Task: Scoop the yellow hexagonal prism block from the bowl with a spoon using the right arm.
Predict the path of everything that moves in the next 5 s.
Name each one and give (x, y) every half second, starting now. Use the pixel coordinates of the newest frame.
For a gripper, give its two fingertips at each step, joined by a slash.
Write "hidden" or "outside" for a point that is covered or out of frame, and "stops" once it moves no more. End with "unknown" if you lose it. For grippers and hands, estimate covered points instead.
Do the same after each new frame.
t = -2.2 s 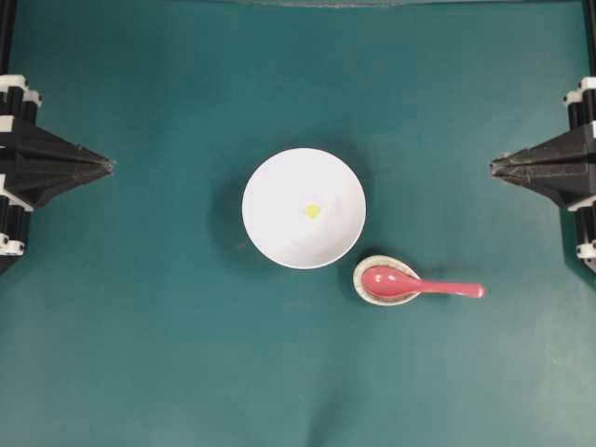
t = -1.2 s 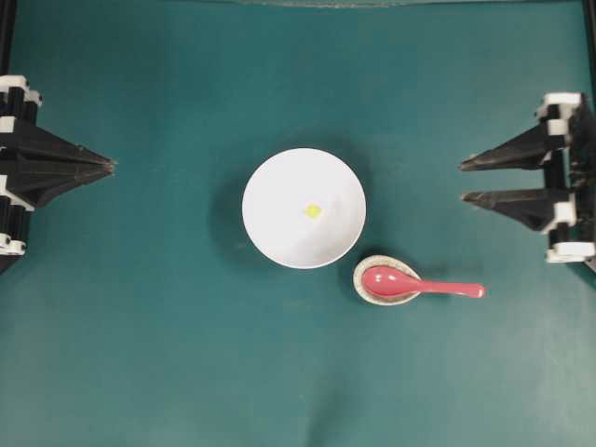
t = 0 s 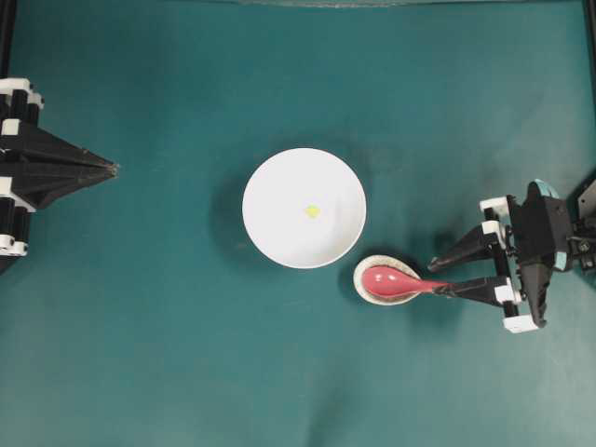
red spoon: (416, 284) (416, 284) (415, 284) (413, 283) (413, 283) (413, 284) (413, 285) (413, 286) (408, 271) (392, 234) (374, 199)
robot's right gripper: (444, 303)/(435, 256) (441, 297)/(438, 252) (437, 306)/(435, 261) (433, 305)/(431, 263) (435, 306)/(433, 266) (436, 306)/(433, 266) (435, 302)/(433, 270) (435, 303)/(432, 270) (434, 293)/(430, 258) (420, 252)/(418, 216) (403, 211)/(403, 178)

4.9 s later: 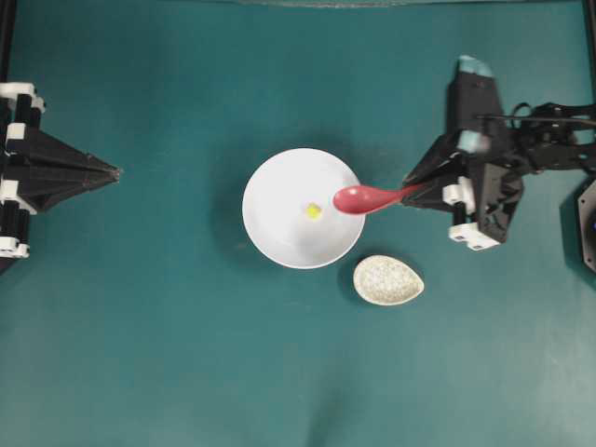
red spoon: (376, 197) (359, 203) (351, 200) (343, 203) (331, 207) (314, 203) (302, 197) (300, 196) (310, 190) (332, 190) (344, 197)
yellow hexagonal block: (313, 210) (313, 210) (313, 210) (308, 212) (295, 215) (278, 208) (266, 200) (263, 197) (330, 218) (306, 215) (306, 215)
robot's right gripper: (406, 210)/(407, 176) (381, 211)/(382, 178) (369, 207)/(372, 174) (365, 213)/(368, 181) (348, 217)/(351, 186) (328, 213)/(331, 181) (313, 205)/(317, 173) (313, 204)/(317, 172) (327, 201)/(331, 167) (356, 202)/(360, 168) (390, 214)/(395, 181)

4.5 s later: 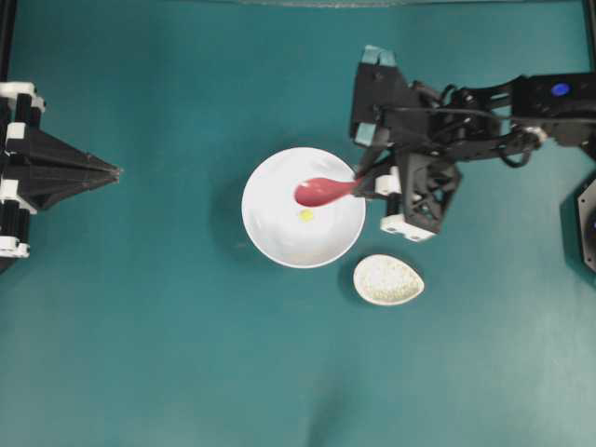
red spoon: (332, 190) (344, 197) (355, 204) (350, 208) (344, 215) (327, 213) (308, 210) (304, 207) (304, 203) (300, 199) (299, 196)
yellow hexagonal block: (306, 215) (306, 215) (306, 215) (306, 215) (306, 215) (298, 214) (277, 208) (271, 203) (278, 201) (273, 196) (272, 192)
robot's right gripper: (356, 202)/(360, 168) (390, 214)/(395, 181) (375, 210)/(381, 176) (365, 213)/(371, 180) (362, 223)/(367, 190) (343, 223)/(347, 191) (321, 220)/(325, 189) (324, 221)/(328, 189) (322, 215)/(326, 183) stops

